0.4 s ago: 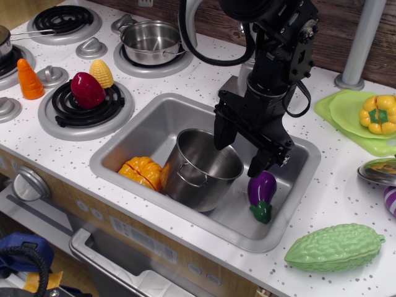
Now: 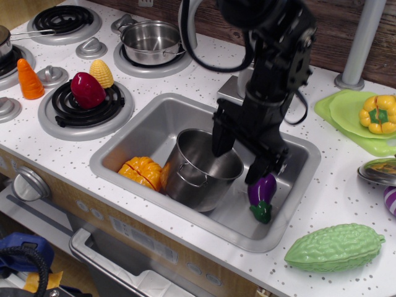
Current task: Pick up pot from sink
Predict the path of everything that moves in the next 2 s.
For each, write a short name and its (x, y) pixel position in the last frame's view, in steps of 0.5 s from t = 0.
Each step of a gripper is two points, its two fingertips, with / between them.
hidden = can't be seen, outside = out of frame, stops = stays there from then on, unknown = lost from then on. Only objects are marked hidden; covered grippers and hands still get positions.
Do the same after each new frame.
tall steel pot: (201, 170) (201, 170) (198, 167) (193, 169) (210, 145)
black robot gripper: (217, 155)/(249, 182) (200, 172)/(229, 202) (207, 189)/(220, 204) (213, 188)/(220, 195) (237, 164)/(243, 170)

